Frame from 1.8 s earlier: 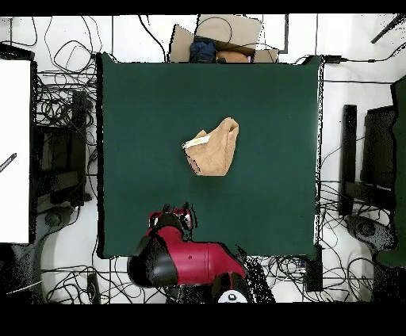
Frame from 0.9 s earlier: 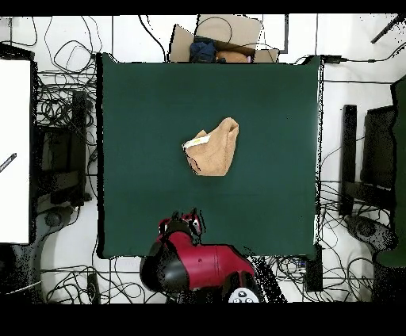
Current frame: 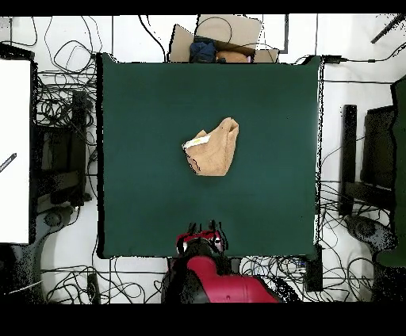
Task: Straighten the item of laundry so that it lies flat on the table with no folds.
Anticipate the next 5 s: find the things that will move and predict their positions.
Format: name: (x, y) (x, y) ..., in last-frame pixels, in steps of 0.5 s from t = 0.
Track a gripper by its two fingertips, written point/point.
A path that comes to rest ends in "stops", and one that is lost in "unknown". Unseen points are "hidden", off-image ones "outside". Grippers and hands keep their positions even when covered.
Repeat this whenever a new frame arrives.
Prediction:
gripper: (195, 223)/(209, 220) (194, 226)/(207, 223) (185, 213)/(199, 209) (176, 196)/(188, 192) (180, 183)/(192, 180) (183, 170)/(195, 166) (186, 153)/(198, 150) (191, 147)/(203, 143) stops

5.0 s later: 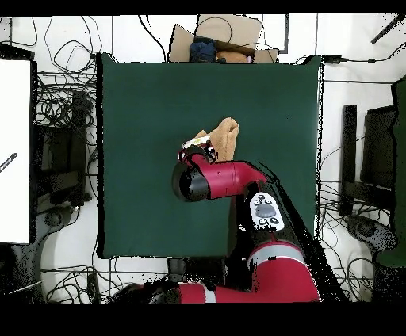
gripper: (193, 145)/(204, 141) (190, 141)/(202, 137) (189, 139)/(200, 136) (183, 144)/(195, 140) (171, 139)/(183, 135) (173, 132)/(185, 128) (192, 131)/(204, 128) (204, 135)/(215, 132) (204, 136)/(216, 132) (200, 130)/(211, 127) (205, 127)/(218, 124)

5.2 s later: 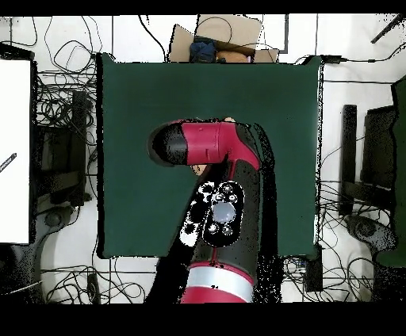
gripper: (205, 125)/(218, 123) (203, 125)/(216, 123) (218, 149)/(232, 150) (191, 153)/(205, 152) (187, 156)/(201, 155) (181, 153)/(196, 152) (167, 155)/(181, 153) (163, 157)/(177, 155) (167, 157)/(181, 155) (170, 156)/(183, 154) (170, 158)/(182, 156)

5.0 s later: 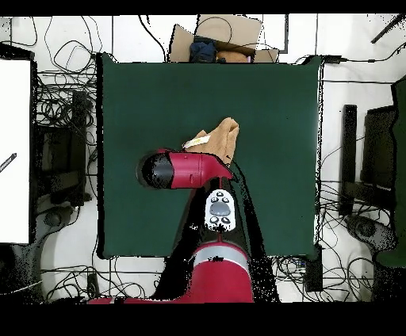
tan towel with white label: (213, 149) (212, 149) (212, 148) (214, 147) (218, 145) (223, 143) stops
gripper: (170, 157)/(183, 155) (173, 165)/(185, 163) (179, 167)/(189, 164) (181, 166)/(191, 163) (189, 165)/(199, 162) (194, 161)/(204, 157) (195, 156)/(205, 152) (197, 153)/(207, 149) (200, 155)/(210, 152) stops

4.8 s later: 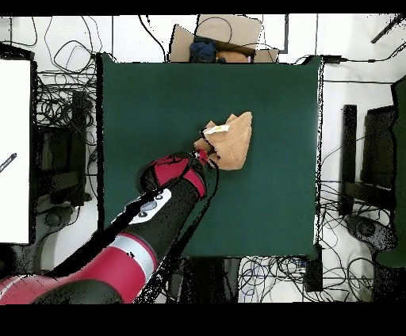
tan towel with white label: (225, 142) (226, 141) (226, 141) (226, 141) (226, 141) (226, 141) (226, 141) (227, 141) (227, 141) (231, 140) (237, 139)
gripper: (202, 154)/(211, 150) (202, 152)/(212, 148) (201, 148)/(211, 144) (201, 135)/(212, 132) (203, 130)/(213, 127) (205, 136)/(215, 132) (209, 138)/(218, 134) (214, 138)/(224, 134) (216, 138)/(225, 134) (221, 131)/(232, 128) (237, 127)/(249, 125)

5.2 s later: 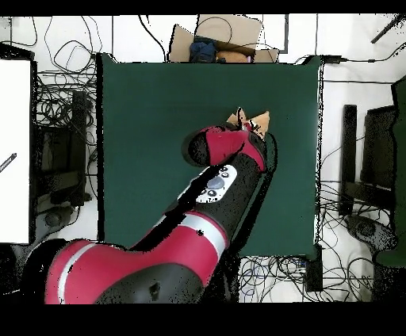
tan towel with white label: (240, 139) (242, 138) (242, 138) (242, 137) (243, 136) (242, 136) (242, 136) (242, 136) (245, 135) (249, 133) (251, 132)
gripper: (243, 128)/(254, 126) (245, 130)/(257, 128) (238, 127)/(249, 125) (235, 120)/(247, 119) (238, 119)/(250, 119) (232, 119)/(244, 118) (232, 121)/(244, 119) (235, 119)/(246, 116) (241, 116)/(253, 112) (253, 116)/(264, 111) (256, 114)/(267, 109)

